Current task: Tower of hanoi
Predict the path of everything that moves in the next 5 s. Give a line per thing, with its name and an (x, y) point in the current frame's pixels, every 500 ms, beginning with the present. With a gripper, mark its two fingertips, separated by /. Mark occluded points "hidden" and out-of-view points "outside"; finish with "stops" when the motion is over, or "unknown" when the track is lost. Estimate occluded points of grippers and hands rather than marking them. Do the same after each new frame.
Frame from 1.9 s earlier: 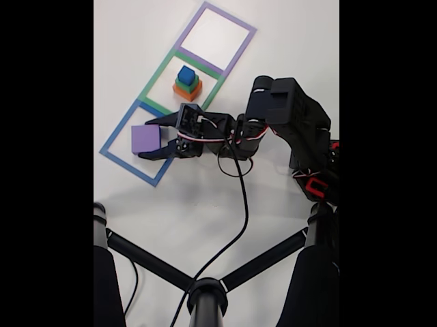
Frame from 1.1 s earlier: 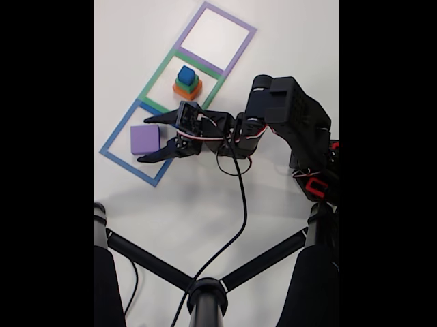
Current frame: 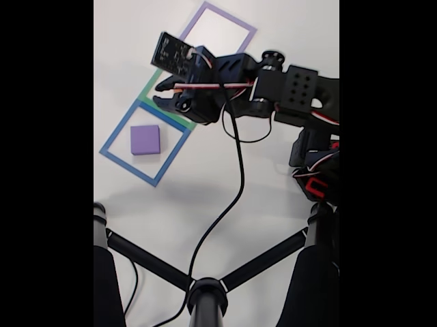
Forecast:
small blue cube: hidden (186, 75) (186, 75) (186, 75) (186, 75) (186, 75) (186, 75) (186, 75) (186, 75) (186, 74) (183, 66)
black robot gripper: (156, 89)/(153, 98) (214, 56)/(210, 65) (220, 52)/(210, 68) (212, 56)/(195, 79) (203, 59)/(181, 91) (201, 61)/(179, 92) (196, 64)/(175, 94) (190, 65)/(171, 93) (189, 66)/(173, 87) (188, 66)/(176, 80) (185, 58)/(174, 72)

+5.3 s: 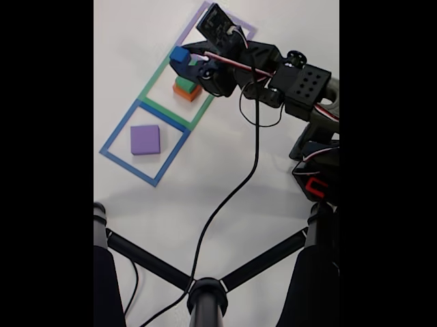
small blue cube: (180, 56) (212, 73) (196, 97) (168, 119) (157, 128) (150, 133) (146, 136) stops
black robot gripper: (181, 48)/(170, 62) (212, 64)/(202, 85) (194, 86)/(187, 109) (166, 109)/(160, 129) (155, 118)/(150, 136) (148, 124)/(143, 141) (143, 126)/(138, 146) (137, 122)/(132, 144) (147, 108)/(143, 125) (194, 79)/(191, 89) (242, 55)/(236, 64)

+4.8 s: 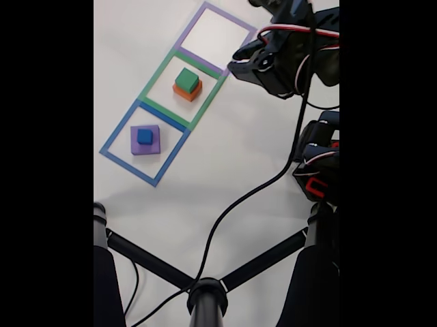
green cube: (186, 80) (186, 80) (186, 80) (186, 80) (186, 80) (186, 80) (186, 80) (186, 80) (186, 80) (186, 79) (196, 71)
black robot gripper: (233, 57)/(228, 66) (255, 52)/(249, 61) (239, 62)/(219, 89) (217, 63)/(193, 96) (207, 65)/(183, 103) (203, 68)/(181, 105) (199, 66)/(177, 103) (194, 67)/(172, 103) (189, 69)/(169, 102) (189, 69)/(174, 92) (199, 62)/(186, 78)

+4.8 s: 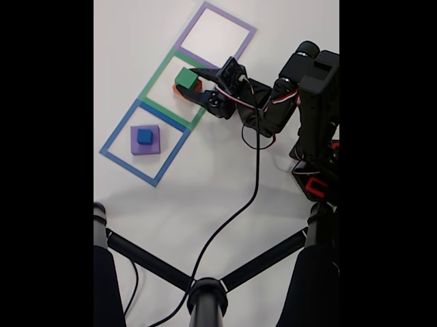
green cube: (186, 79) (211, 59) (236, 38) (261, 18) (244, 30) (229, 27) (224, 33) (222, 34) stops
black robot gripper: (189, 69)/(176, 86) (215, 51)/(200, 67) (241, 33)/(223, 48) (266, 14)/(247, 29) (249, 24)/(232, 36) (234, 20)/(217, 31) (231, 27)/(213, 37) (228, 27)/(211, 37) (230, 26)/(214, 36) (235, 23)/(223, 30) (239, 42)/(231, 49)

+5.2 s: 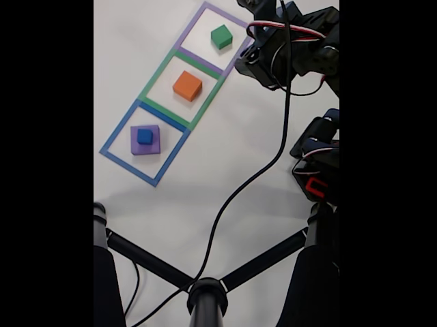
small blue cube: (145, 137) (145, 137) (145, 137) (145, 137) (145, 137) (145, 137) (145, 137) (145, 137) (144, 133) (144, 128) (143, 123)
black robot gripper: (241, 55)/(235, 64) (234, 81)/(228, 95) (206, 96)/(198, 125) (176, 105)/(166, 146) (166, 112)/(158, 154) (154, 115)/(147, 156) (145, 118)/(138, 159) (143, 125)/(138, 165) (142, 123)/(137, 157) (141, 118)/(136, 144) (140, 113)/(135, 132)

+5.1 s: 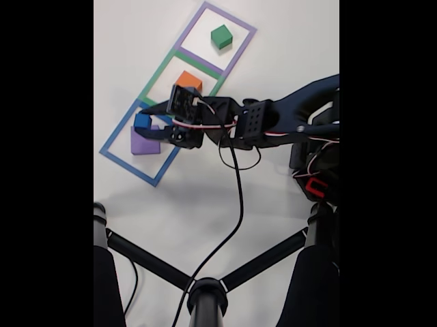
small blue cube: (143, 122) (196, 82) (243, 45) (261, 24) (249, 27) (238, 20) (234, 22) (229, 22) (225, 24) (224, 26) (224, 28)
black robot gripper: (140, 112)/(135, 129) (195, 72)/(186, 91) (245, 35)/(231, 54) (264, 17)/(248, 30) (254, 21)/(238, 30) (243, 14)/(228, 22) (239, 15)/(224, 23) (234, 15)/(219, 23) (230, 17)/(216, 25) (229, 18)/(213, 27) (229, 16)/(210, 27)

